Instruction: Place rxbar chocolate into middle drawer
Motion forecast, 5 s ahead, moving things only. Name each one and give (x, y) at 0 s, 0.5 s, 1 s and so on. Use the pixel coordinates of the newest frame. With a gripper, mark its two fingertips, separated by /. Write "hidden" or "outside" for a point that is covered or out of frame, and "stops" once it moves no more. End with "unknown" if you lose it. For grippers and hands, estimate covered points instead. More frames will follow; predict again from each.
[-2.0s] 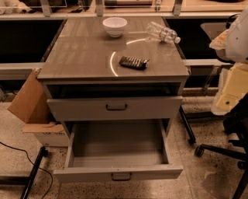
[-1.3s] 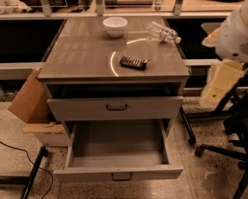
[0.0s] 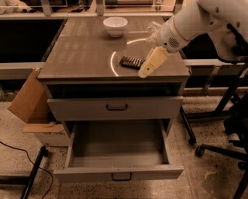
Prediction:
black chocolate rxbar: (134, 63) (134, 63) (134, 63) (134, 63) (134, 63) (134, 63) (134, 63) (134, 61) (134, 59) (134, 54) (131, 56)
robot gripper with yellow fingers: (141, 76)/(143, 68) (140, 75)/(142, 67) (135, 72)/(137, 63) (131, 68)/(134, 60) (128, 68)/(131, 59) (127, 67)/(130, 59) (128, 67)/(130, 59) (128, 66)/(130, 58) (128, 63)/(130, 55) (127, 58)/(128, 47) (124, 60)/(126, 49)

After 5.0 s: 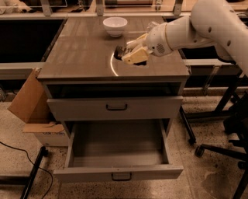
black chocolate rxbar: (131, 56) (130, 64) (129, 73) (127, 82) (129, 90) (132, 103) (133, 121) (133, 130) (131, 135) (131, 142) (131, 146)
robot gripper with yellow fingers: (124, 60)/(126, 49) (123, 68)/(125, 58) (122, 77)/(124, 67) (120, 86)/(122, 76) (122, 94)/(124, 84) (125, 107)/(127, 98) (126, 125)/(128, 116) (126, 133)/(128, 124) (125, 139)/(127, 131) (125, 145)/(127, 137) (125, 149)/(127, 142)

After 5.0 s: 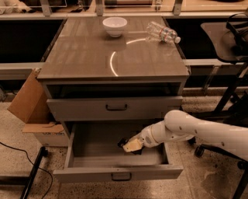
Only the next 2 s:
black chocolate rxbar: (131, 146) (130, 146) (131, 150) (132, 153) (131, 152)
robot gripper with yellow fingers: (125, 149)/(127, 142) (125, 149)/(127, 142) (124, 149)/(127, 142) (124, 150)/(128, 144) (131, 154)/(134, 147)

